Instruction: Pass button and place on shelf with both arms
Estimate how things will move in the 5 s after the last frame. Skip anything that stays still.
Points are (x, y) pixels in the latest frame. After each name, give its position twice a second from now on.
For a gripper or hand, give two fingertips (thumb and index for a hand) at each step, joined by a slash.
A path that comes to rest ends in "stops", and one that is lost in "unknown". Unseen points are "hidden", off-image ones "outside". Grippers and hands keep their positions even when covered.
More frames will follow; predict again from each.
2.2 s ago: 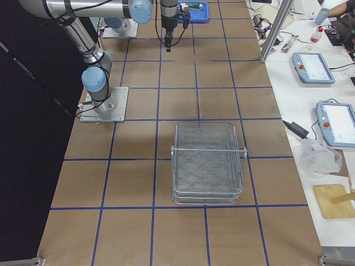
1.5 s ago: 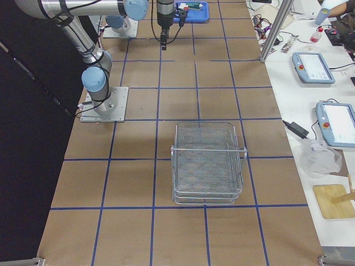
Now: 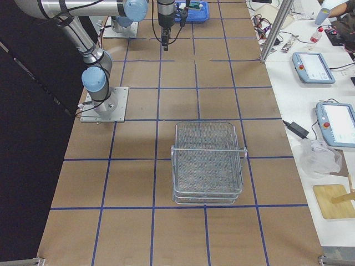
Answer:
robot's left gripper: (187, 6)/(186, 11) (186, 8)/(186, 13) (186, 10)/(186, 13) (189, 7)/(188, 9) (194, 9)/(195, 9) (198, 14)/(200, 10) (197, 15)/(199, 9) (194, 16)/(196, 10) (193, 16)/(194, 10) stops
robot's right gripper: (169, 40)/(166, 50) (169, 41)/(167, 51) (172, 42)/(170, 53) (176, 43)/(174, 54) (192, 43)/(191, 55) (201, 37)/(196, 51) (206, 28)/(195, 41) (210, 18)/(195, 27) (204, 21)/(188, 26) (203, 18)/(187, 22) (201, 20)/(185, 23)

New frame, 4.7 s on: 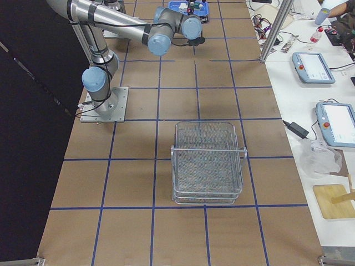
red-capped push button: (190, 11) (191, 11) (192, 11) (191, 11) (191, 11) (191, 12) (191, 12) hidden hidden hidden (187, 100)
person's hand: outside outside outside outside outside outside (333, 19)/(329, 20) (332, 18)/(328, 18) (331, 16)/(328, 15) (332, 14)/(329, 11) (332, 12)/(329, 9)
robot's left gripper: (191, 17)/(192, 11) (192, 16)/(193, 10) (193, 16)/(194, 11) (192, 17)/(193, 11) (190, 16)/(191, 10) (190, 16)/(191, 9) (192, 18)/(196, 7) (197, 7)/(202, 1) (198, 0)/(201, 3) outside/(200, 2) outside
robot's right gripper: (202, 18)/(186, 22) (201, 20)/(185, 23) (198, 18)/(182, 20) (198, 18)/(182, 20) (193, 18)/(186, 19) (193, 18)/(187, 18) (194, 20)/(188, 20) (200, 36)/(194, 38) (201, 54)/(196, 58) (188, 84)/(184, 90) (195, 104)/(193, 110)

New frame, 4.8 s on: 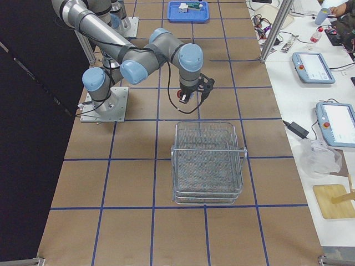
red-capped push button: (185, 95) (191, 109) (197, 123) (202, 135) stops
person's hand: (332, 12)/(329, 9) outside outside outside outside outside outside outside (317, 7)/(313, 5) stops
robot's left gripper: outside/(200, 2) outside outside stops
robot's right gripper: (190, 96)/(187, 102) (201, 114)/(200, 121) (202, 124)/(201, 131) (201, 126)/(200, 139) (201, 120)/(198, 137) (200, 87)/(197, 103) (196, 59)/(193, 72) (189, 49)/(188, 61) (187, 42)/(185, 53) (182, 38)/(181, 49) (182, 36)/(180, 47)

